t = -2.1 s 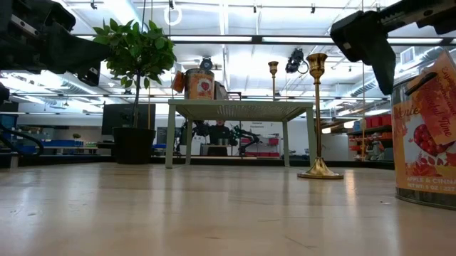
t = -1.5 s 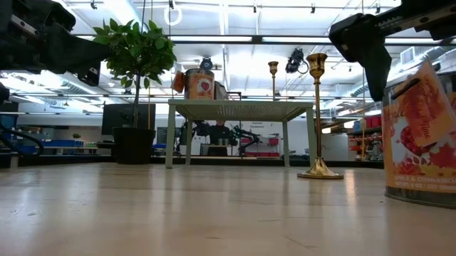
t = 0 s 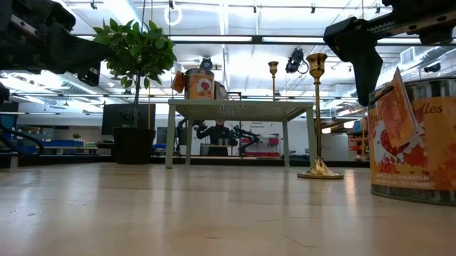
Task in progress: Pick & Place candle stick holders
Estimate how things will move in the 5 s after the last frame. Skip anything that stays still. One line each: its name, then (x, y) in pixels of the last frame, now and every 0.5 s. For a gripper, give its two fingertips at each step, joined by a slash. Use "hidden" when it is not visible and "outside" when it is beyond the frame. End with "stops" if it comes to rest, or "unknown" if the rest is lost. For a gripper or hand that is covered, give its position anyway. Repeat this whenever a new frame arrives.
metal candle tin with orange label and tag: (419, 141) (421, 141) (421, 142) (421, 142) (411, 126) (397, 102) (350, 44) (307, 34) (287, 40) (270, 52) (259, 73)
robot's right gripper: outside/(370, 117) outside/(375, 125) outside/(379, 126) outside/(380, 126) (447, 82)/(357, 102) (436, 71)/(352, 94) (369, 7)/(317, 44) outside/(288, 30) (276, 30)/(276, 49) (264, 19)/(267, 37) (249, 57)/(255, 67)

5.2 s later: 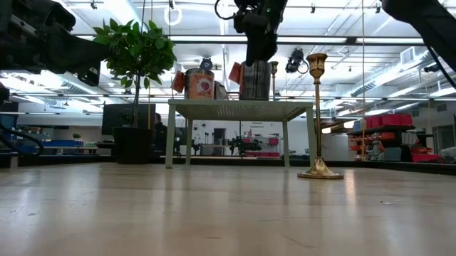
metal candle tin with orange label and tag: (255, 81) (248, 80) (245, 86) stops
robot's right gripper: (247, 66)/(254, 73) (241, 65)/(250, 72) (236, 76)/(244, 81) (235, 77)/(243, 81) (235, 77)/(243, 81) (237, 67)/(245, 72) (255, 55)/(261, 60) (269, 79)/(272, 79) (267, 80)/(269, 80) (264, 79)/(264, 79) (262, 79)/(262, 79)

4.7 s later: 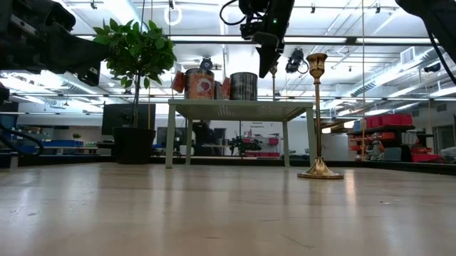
metal candle tin with orange label and tag: (244, 87) (244, 87) (244, 87) (239, 87) (235, 87) (232, 87) (228, 87) stops
robot's right gripper: (260, 78)/(261, 78) (264, 80)/(264, 80) (267, 99)/(267, 99) (259, 97)/(259, 97) (249, 94)/(249, 94) (242, 91)/(242, 91) (245, 91)/(245, 91) (252, 66)/(252, 66) (257, 61)/(257, 61) (266, 43)/(266, 43) (300, 37)/(300, 37)

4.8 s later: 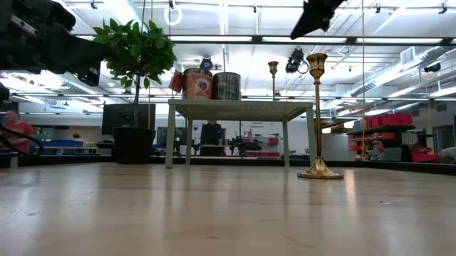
robot's right gripper: (290, 38)/(290, 38) (309, 34)/(309, 34) (315, 33)/(315, 33) (333, 42)/(333, 42) (348, 64)/(348, 65) (346, 89)/(343, 92) (340, 97)/(334, 104) (330, 88)/(322, 100) (321, 89)/(313, 104) (312, 96)/(307, 107) (311, 97)/(308, 106)

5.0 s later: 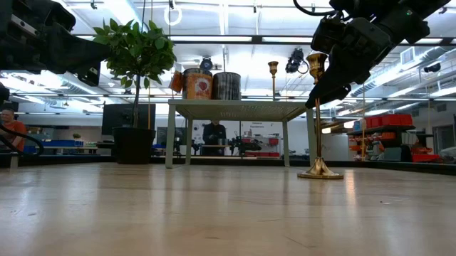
tall brass candlestick holder: (318, 117) (318, 117) (318, 117) (318, 117) (317, 117) (317, 117) (315, 108) (302, 74) (297, 54) (289, 48) (280, 41)
robot's right gripper: (311, 97)/(308, 106) (311, 99)/(308, 105) (310, 100)/(308, 104) (310, 100)/(309, 104) (310, 101)/(309, 103) (310, 101)/(309, 103) (310, 97)/(310, 99) (293, 55)/(293, 57) (291, 35)/(291, 36) (284, 7)/(283, 9) (276, 7)/(277, 9)

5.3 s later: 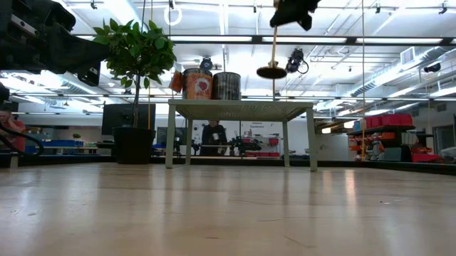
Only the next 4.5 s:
tall brass candlestick holder: (274, 37) (277, 59) (280, 66) (282, 67) (285, 67) (284, 67) (281, 71) stops
robot's right gripper: (270, 25)/(270, 26) (271, 52)/(271, 53) (273, 59)/(274, 60) (275, 57)/(276, 58) (279, 59)/(280, 59) (280, 59)/(281, 59) (275, 65)/(277, 66) stops

